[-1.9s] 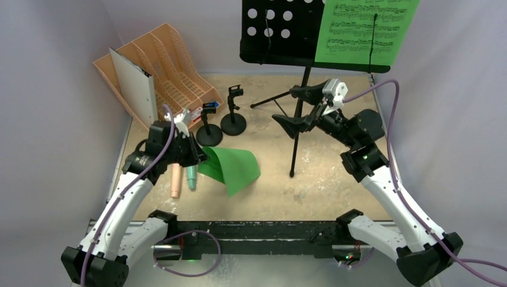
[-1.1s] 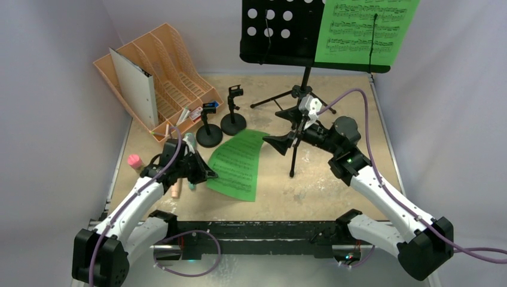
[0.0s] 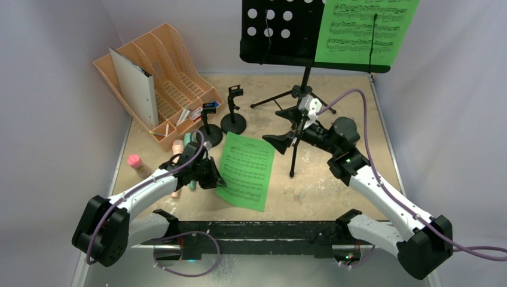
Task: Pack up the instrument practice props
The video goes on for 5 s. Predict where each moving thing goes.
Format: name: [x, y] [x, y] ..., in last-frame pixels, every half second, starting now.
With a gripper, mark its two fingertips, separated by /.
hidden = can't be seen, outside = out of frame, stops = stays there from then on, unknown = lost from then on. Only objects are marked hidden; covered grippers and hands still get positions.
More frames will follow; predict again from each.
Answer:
robot's left gripper: [225, 185]/[226, 184] [222, 193]/[223, 192] [218, 195]/[225, 192] [211, 184]/[223, 179] [203, 127]/[222, 126] [233, 94]/[252, 100] [260, 86]/[279, 97] [277, 64]/[295, 72] [303, 57]/[324, 61] [305, 48]/[326, 49] [310, 42]/[330, 43]
robot's right gripper: [263, 135]/[275, 112] [264, 134]/[276, 112] [267, 131]/[281, 109] [277, 118]/[294, 95] [281, 83]/[304, 63] [293, 51]/[323, 37] [347, 25]/[384, 28] [382, 14]/[419, 19] [369, 24]/[391, 25] [364, 32]/[376, 32] [366, 32]/[370, 32]

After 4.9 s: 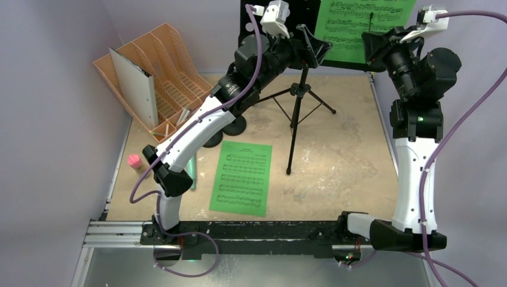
robot's left gripper: [309, 42]/[330, 43] [310, 42]/[330, 42] [311, 40]/[331, 44] [308, 43]/[329, 46] [313, 47]/[332, 51] [320, 47]/[338, 54] [323, 50]/[340, 59] [320, 58]/[336, 68] [327, 61]/[343, 71] [342, 53]/[359, 58] [347, 58]/[362, 62]
robot's right gripper: [366, 32]/[371, 31] [364, 34]/[365, 34] [364, 34]/[365, 34] [364, 34]/[365, 34] [362, 34]/[363, 34] [358, 36]/[362, 35] [370, 39]/[394, 39] [386, 39]/[413, 45] [400, 58]/[417, 61] [395, 57]/[411, 55] [390, 53]/[404, 51]

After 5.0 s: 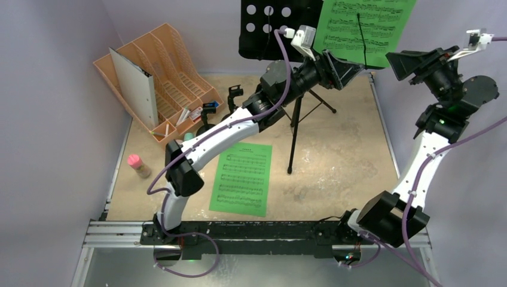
robot's left gripper: [346, 59]/[362, 63] [329, 54]/[346, 60] [327, 57]/[344, 64] [328, 57]/[345, 64] [341, 55]/[357, 60] [352, 54]/[366, 59] [357, 55]/[368, 60] [361, 56]/[364, 58] [358, 59]/[359, 59] [355, 60]/[357, 60] [354, 60]/[355, 61]
robot's right gripper: [389, 53]/[402, 51] [372, 54]/[384, 51] [364, 56]/[377, 53] [361, 59]/[374, 54] [369, 50]/[388, 49] [377, 47]/[392, 47] [379, 48]/[388, 48] [379, 49]/[384, 49] [376, 44]/[386, 42] [380, 40]/[389, 37] [386, 35]/[386, 35]

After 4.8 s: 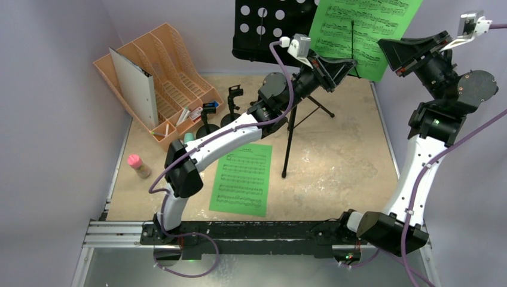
green music sheet with dense notes: [360, 36] [376, 33] [391, 29] [407, 25] [403, 28] [366, 60] [344, 84] [322, 108] [301, 132] [289, 152] [261, 165]
robot's left gripper: [355, 60]/[356, 60] [352, 60]/[353, 61] [348, 61]/[349, 62] [332, 59]/[343, 64] [315, 57]/[329, 65] [278, 72]/[294, 83] [233, 106]/[250, 114] [208, 120]/[228, 127] [196, 120]/[217, 126] [183, 118]/[203, 120] [175, 121]/[195, 122]
robot's right gripper: [382, 39]/[384, 37] [407, 20]/[407, 19] [432, 6]/[432, 6] outside [437, 2]/[438, 2] [386, 46]/[386, 46] [343, 96]/[343, 96] [325, 131]/[325, 131] [319, 146]/[319, 146] [306, 154]/[306, 154] [261, 155]/[261, 155]

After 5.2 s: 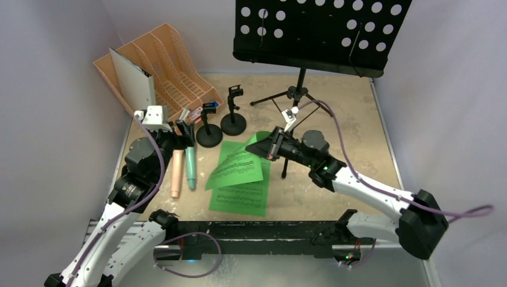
green music sheet with dense notes: [238, 163] [222, 157] [235, 170] [238, 174] [240, 173] stops
robot's left gripper: [173, 121]/[193, 121] [172, 122]/[192, 122] [173, 122]/[193, 122] [173, 122]/[193, 122] [174, 122]/[193, 122] [173, 122]/[193, 122] [175, 122]/[195, 122] [182, 122]/[201, 123] [199, 120]/[219, 127] [205, 116]/[225, 124] [223, 111]/[240, 115]
robot's right gripper: [246, 147]/[246, 147] [235, 145]/[235, 145] [243, 168]/[244, 168] [250, 173]/[250, 173] [254, 174]/[254, 174] [252, 177]/[259, 180] [254, 175]/[270, 178] [261, 172]/[280, 172] [289, 126]/[309, 124] [292, 96]/[314, 91] [294, 75]/[316, 70]

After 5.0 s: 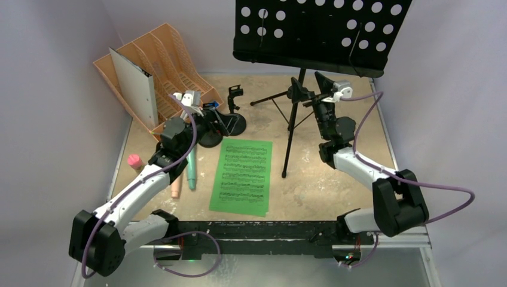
black tripod music stand: [309, 61] [309, 61] [311, 63] [323, 65] [326, 67] stops
robot's left gripper: [221, 112]/[238, 116] [245, 112]/[263, 119] [258, 109]/[275, 123] [272, 100]/[286, 121] [286, 100]/[293, 115] [300, 94]/[305, 110] [303, 98]/[306, 107] [303, 98]/[305, 106] [301, 101]/[304, 108] [299, 104]/[303, 109] [297, 103]/[303, 116]
robot's right gripper: [293, 77]/[315, 71] [291, 75]/[304, 72] [296, 76]/[301, 75] [307, 80]/[312, 78] [307, 84]/[311, 82] stops

